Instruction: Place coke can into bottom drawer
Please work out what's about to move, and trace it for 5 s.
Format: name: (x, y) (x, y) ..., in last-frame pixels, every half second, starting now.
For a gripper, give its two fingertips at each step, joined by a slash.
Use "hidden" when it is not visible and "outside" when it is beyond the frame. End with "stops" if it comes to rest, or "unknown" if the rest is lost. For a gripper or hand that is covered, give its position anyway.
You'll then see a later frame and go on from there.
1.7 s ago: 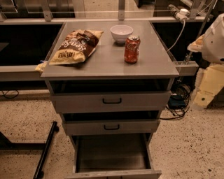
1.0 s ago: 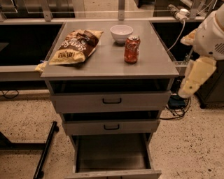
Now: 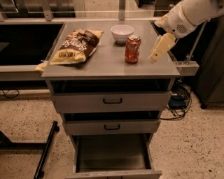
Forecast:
red coke can: (132, 49) (132, 49) (132, 49) (132, 49) (132, 49) (133, 49) (136, 50) (143, 53) (148, 69) (151, 85) (150, 92)
robot gripper with yellow fingers: (151, 61)/(155, 23) (143, 58)/(148, 25) (136, 58)/(141, 29) (129, 57)/(134, 33) (125, 54)/(129, 38) (126, 53)/(130, 38) (130, 54)/(134, 38) (136, 58)/(139, 39) (141, 75)/(143, 55) (144, 92)/(144, 72) (144, 98)/(143, 80)

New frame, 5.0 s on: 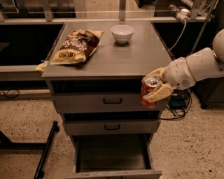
red coke can: (150, 92) (151, 105) (149, 121) (146, 138) (145, 149) (143, 159) (138, 174) (137, 177) (138, 171) (137, 163) (134, 153)
robot gripper with yellow fingers: (144, 98)/(143, 80) (145, 111)/(144, 93) (144, 127)/(143, 110) (142, 144)/(141, 128) (141, 155)/(139, 139) (140, 165)/(137, 149) (137, 178)/(132, 165) (136, 178)/(131, 169) (136, 176)/(133, 163) (134, 170)/(132, 155) (131, 160)/(130, 147)

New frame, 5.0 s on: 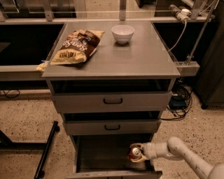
robot gripper with yellow fingers: (131, 160)/(130, 147) (132, 160)/(130, 147) (132, 161)/(130, 148) (130, 161)/(129, 148) (129, 161)/(128, 148) (130, 162)/(128, 149) (130, 162)/(128, 150) (129, 163)/(128, 151) (129, 163)/(128, 151) (129, 163)/(128, 151) (129, 163)/(128, 149)

